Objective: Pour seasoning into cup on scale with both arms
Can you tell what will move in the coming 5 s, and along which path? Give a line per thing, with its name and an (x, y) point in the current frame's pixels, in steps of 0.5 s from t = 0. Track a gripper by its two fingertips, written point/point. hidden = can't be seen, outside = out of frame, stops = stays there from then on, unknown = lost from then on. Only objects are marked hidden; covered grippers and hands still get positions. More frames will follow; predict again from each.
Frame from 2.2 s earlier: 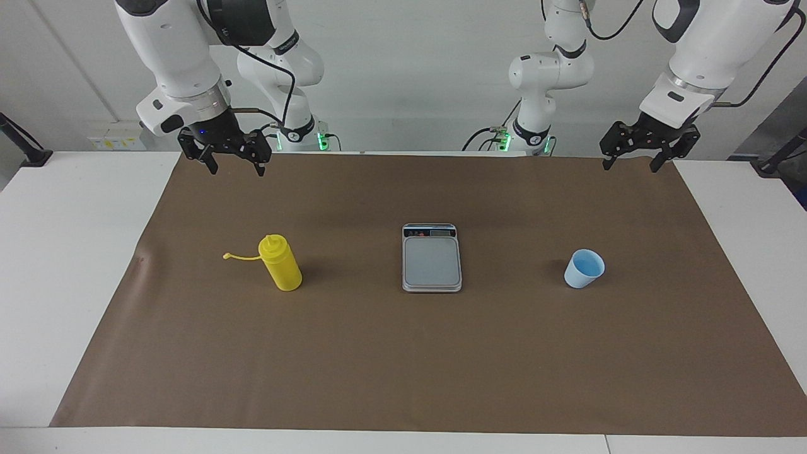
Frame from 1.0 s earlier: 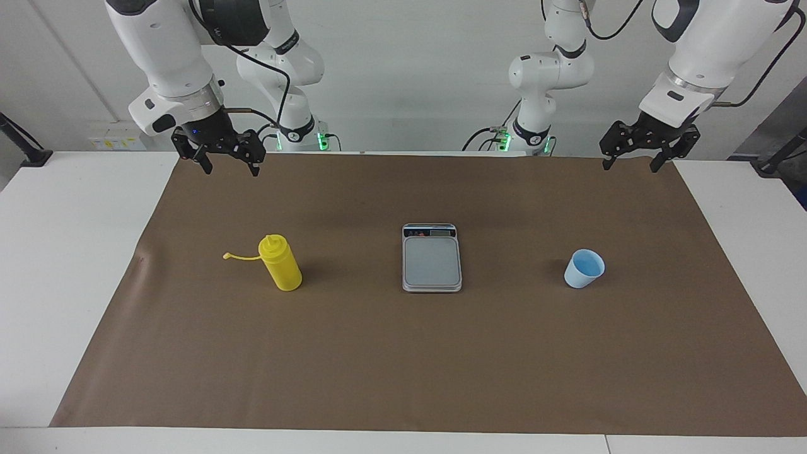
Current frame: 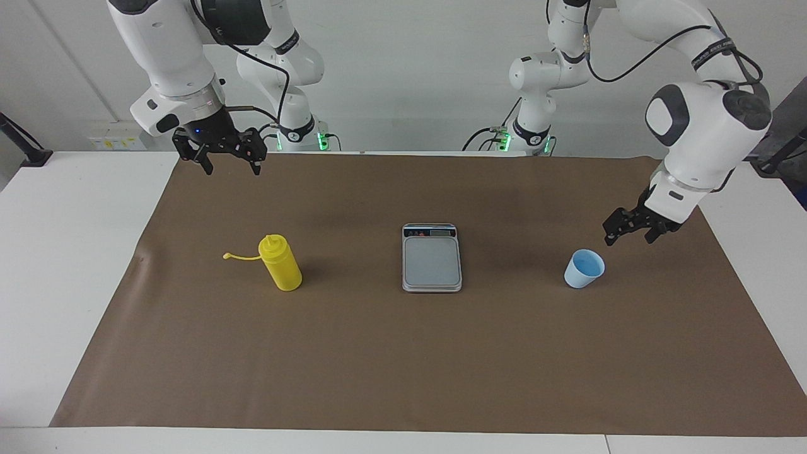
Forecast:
light blue cup: (584, 269) (584, 269) (584, 269) (585, 271) (596, 266) (554, 261) (482, 259) (440, 258) stops
robot's left gripper: (612, 240)/(650, 237) (599, 263)/(632, 257) (590, 273)/(620, 266) (597, 274)/(604, 272) (614, 267)/(615, 267) (571, 258)/(572, 258) (487, 261)/(489, 261) (452, 258)/(453, 258) (448, 257)/(449, 257) (448, 256)/(450, 256) (444, 253)/(471, 249)

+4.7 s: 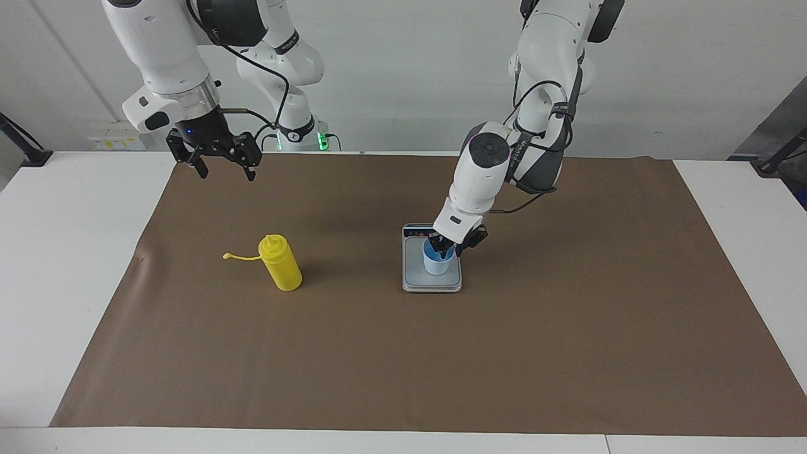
yellow squeeze bottle: (280, 262) (280, 262) (280, 262) (280, 262) (280, 262) (280, 262) (280, 262) (282, 262) (289, 263) (332, 262) (371, 260)
robot's left gripper: (443, 257)/(456, 255) (474, 245)/(511, 239) (545, 231)/(584, 228) (592, 207)/(635, 208) (600, 193)/(644, 194) (612, 188)/(657, 188) stops
robot's right gripper: (207, 174)/(251, 177) (211, 175)/(251, 182) (205, 192)/(227, 210) (214, 229)/(217, 258) (231, 246)/(229, 278) (262, 249)/(261, 281) (283, 252)/(281, 284) (293, 252)/(291, 274) (293, 253)/(291, 274) (345, 254)/(342, 272) (381, 256)/(380, 273)

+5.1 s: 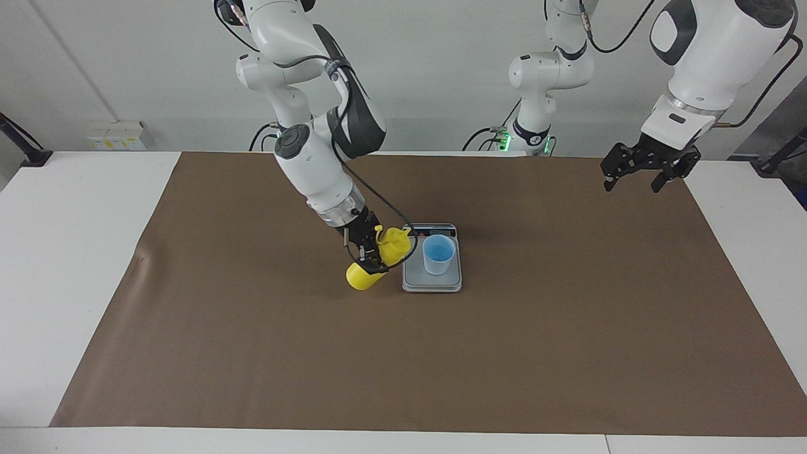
yellow squeeze bottle: (378, 260) (382, 263) (379, 274) (391, 277) (395, 274) (393, 276) (392, 274) (383, 270) (354, 257) (320, 257) (287, 256)
robot's right gripper: (385, 255)/(384, 272) (388, 258)/(394, 272) (380, 271)/(391, 284) (391, 276)/(404, 288) (392, 275)/(407, 287) (389, 278)/(405, 289) (388, 277)/(403, 288) (385, 271)/(397, 283) (359, 254)/(363, 269) (328, 253)/(325, 272) (297, 250)/(293, 270)

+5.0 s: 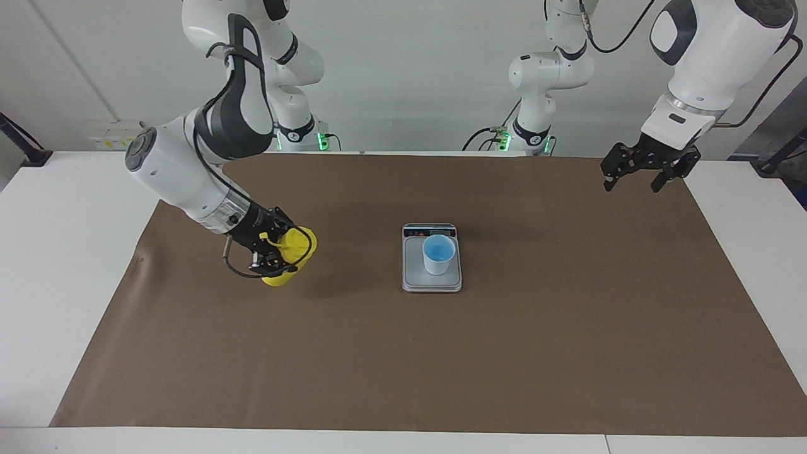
yellow squeeze bottle: (288, 256) (276, 256) stops
robot's right gripper: (299, 250)/(295, 270) (288, 251)/(281, 270) (285, 250)/(277, 268) (285, 251)/(279, 270) (288, 251)/(282, 268) (284, 241)/(272, 273) (267, 244)/(256, 274) (240, 243)/(230, 272) (220, 231)/(213, 258) (217, 212)/(229, 228) (233, 212)/(267, 220)

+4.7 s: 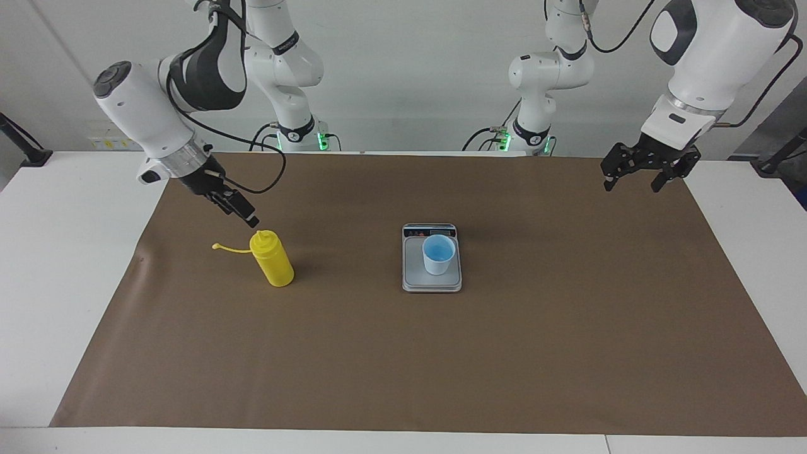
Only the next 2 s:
robot's right gripper: (231, 212)/(254, 224) (221, 202)/(259, 208) (200, 174)/(245, 177) (209, 170)/(253, 173) (217, 170)/(262, 172)

